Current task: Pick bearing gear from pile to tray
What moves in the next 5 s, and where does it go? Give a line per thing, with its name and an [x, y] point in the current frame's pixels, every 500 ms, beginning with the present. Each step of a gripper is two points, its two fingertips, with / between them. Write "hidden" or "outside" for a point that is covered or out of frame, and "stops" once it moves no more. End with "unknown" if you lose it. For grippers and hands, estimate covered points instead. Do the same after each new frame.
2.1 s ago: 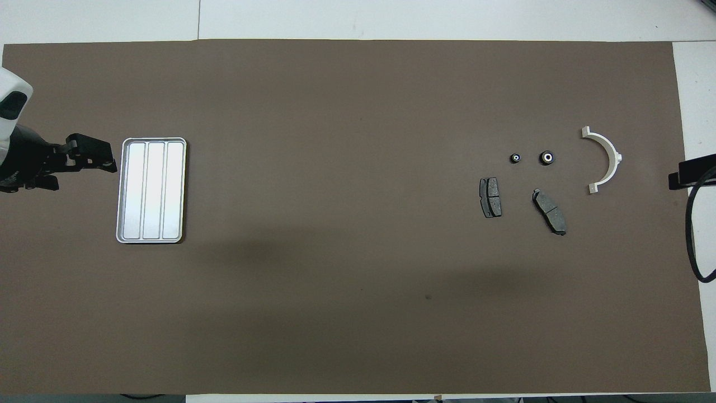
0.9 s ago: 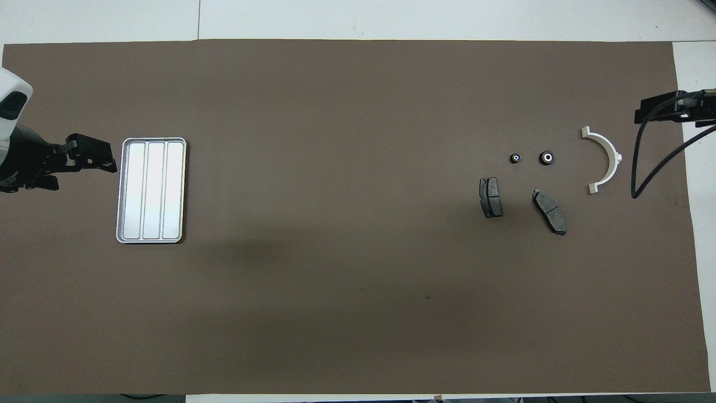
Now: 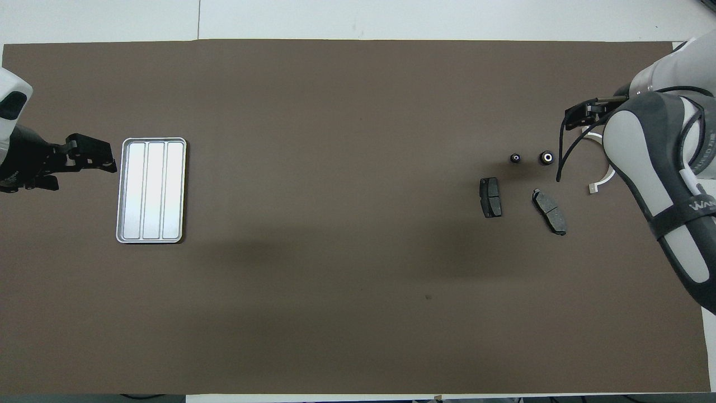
robot's right gripper: [609, 125]/[565, 125] [586, 134]/[545, 133] [572, 140]/[535, 140] [565, 152]/[529, 152] [571, 157]/[534, 157] [574, 161]/[538, 161] [576, 156]/[540, 156] [574, 159]/[538, 159] [568, 161]/[540, 161] [560, 162]/[546, 162] [559, 162]/[545, 161]

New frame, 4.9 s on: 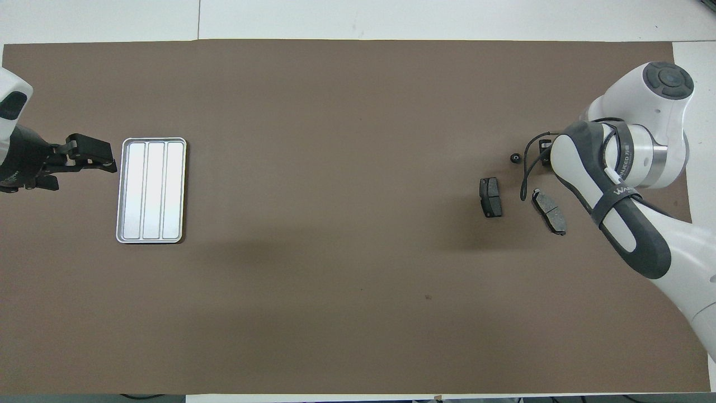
larger black bearing gear: [547, 158] hidden hidden hidden hidden hidden hidden hidden hidden hidden [352, 205]
robot's right gripper: [559, 162]/[545, 162] [562, 155]/[547, 155] [547, 131]/[531, 132] [452, 128]/[435, 129] [372, 169]/[356, 172] [363, 173]/[348, 176] [360, 186]/[346, 188] [360, 207]/[347, 210] [367, 205]/[340, 210] [381, 179]/[339, 182] [506, 122]/[456, 120]

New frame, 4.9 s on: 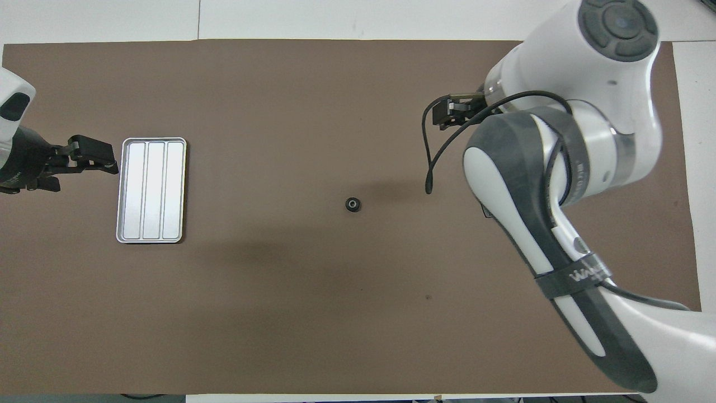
robot's left gripper: [111, 166]/[56, 183] [115, 169]/[60, 186] [129, 167]/[77, 192] [244, 162]/[203, 188] [328, 164]/[293, 188] [353, 170]/[320, 192] [357, 184]/[328, 204] [359, 187]/[330, 207] [362, 192]/[336, 210] [360, 194]/[339, 209] [357, 199]/[345, 207]
robot's right gripper: [491, 127]/[442, 125] [589, 103]/[539, 101] [572, 121]/[526, 120] [562, 130]/[519, 128] [546, 132]/[506, 131] [538, 134]/[500, 133] [529, 146]/[494, 146] [528, 156]/[493, 157] [528, 162]/[497, 163] [520, 163]/[504, 163] [517, 163]/[507, 163]

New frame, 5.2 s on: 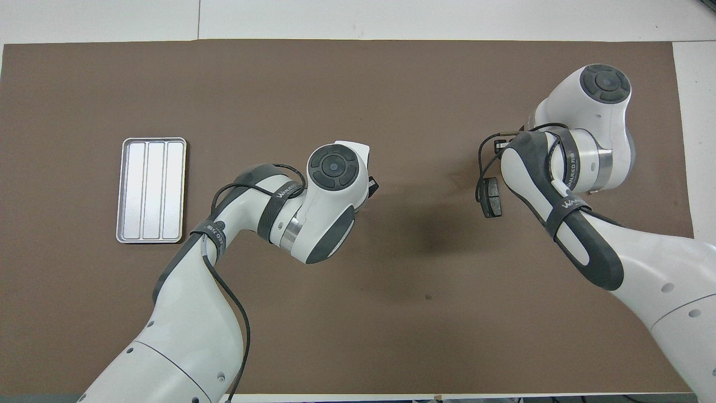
larger black bearing gear: hidden hidden [210, 172] [139, 181] [133, 194] [139, 201] [145, 205] stops
robot's left gripper: [353, 200]/[342, 208] [310, 178]/[298, 187] [190, 173]/[176, 180] [145, 176]/[130, 182] [139, 192]/[125, 197] [145, 198]/[131, 203] [149, 200]/[136, 205] [151, 202]/[137, 207] [156, 202]/[135, 210] [152, 187]/[124, 200] [203, 170]/[177, 186]
robot's right gripper: [515, 160]/[505, 160] [497, 136]/[487, 136] [435, 141]/[425, 141] [346, 192]/[335, 194] [336, 196]/[326, 197] [344, 205]/[334, 206] [348, 212]/[338, 213] [351, 216]/[342, 217] [358, 214]/[335, 218] [368, 195]/[342, 199] [469, 133]/[425, 132]

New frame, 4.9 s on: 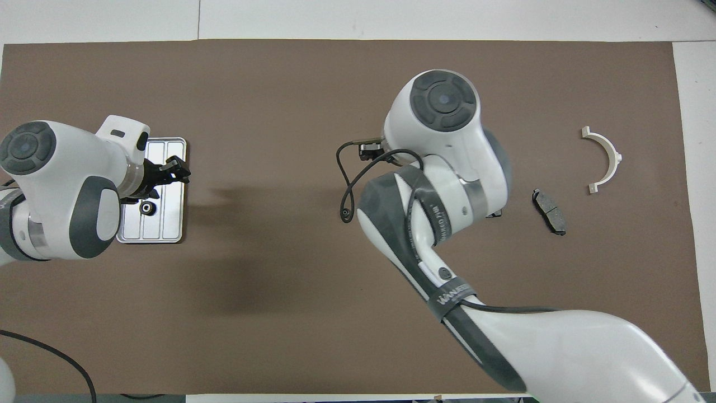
smaller black bearing gear: [343, 213] [343, 213] hidden hidden hidden hidden hidden hidden [225, 178] [184, 179] [145, 175]
robot's left gripper: [198, 171]/[172, 188] [296, 162]/[273, 181] [347, 174]/[324, 191] [350, 182]/[327, 199] [351, 200]/[331, 213] [354, 203]/[334, 216] [347, 208]/[339, 213] [312, 190]/[304, 196] [224, 174]/[214, 179] [167, 171]/[157, 176] [148, 173]/[139, 177]
robot's right gripper: [452, 138]/[413, 137] [619, 112]/[565, 106] [685, 125]/[626, 117] [695, 163]/[635, 154] [709, 166]/[646, 158] outside/[653, 166] stops

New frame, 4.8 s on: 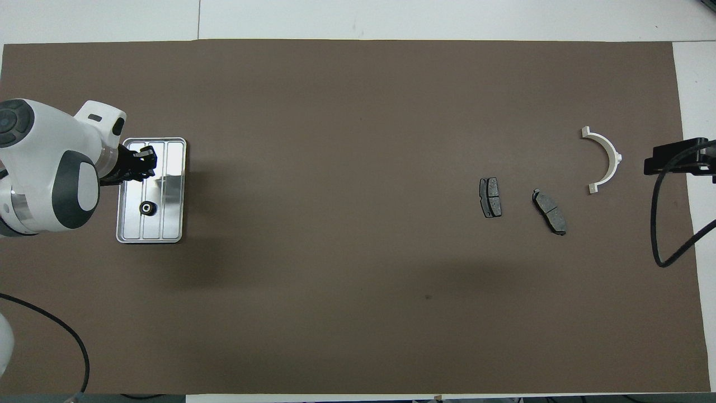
robot's left gripper: [148, 170]/[139, 175] [150, 172]/[141, 176] [155, 173]/[140, 180] [157, 166]/[120, 183] [126, 166]/[82, 186] [79, 177]/[25, 202] [73, 197]/[18, 221] [74, 177]/[20, 198] [87, 169]/[34, 189] [90, 168]/[36, 187] [84, 162]/[30, 181]

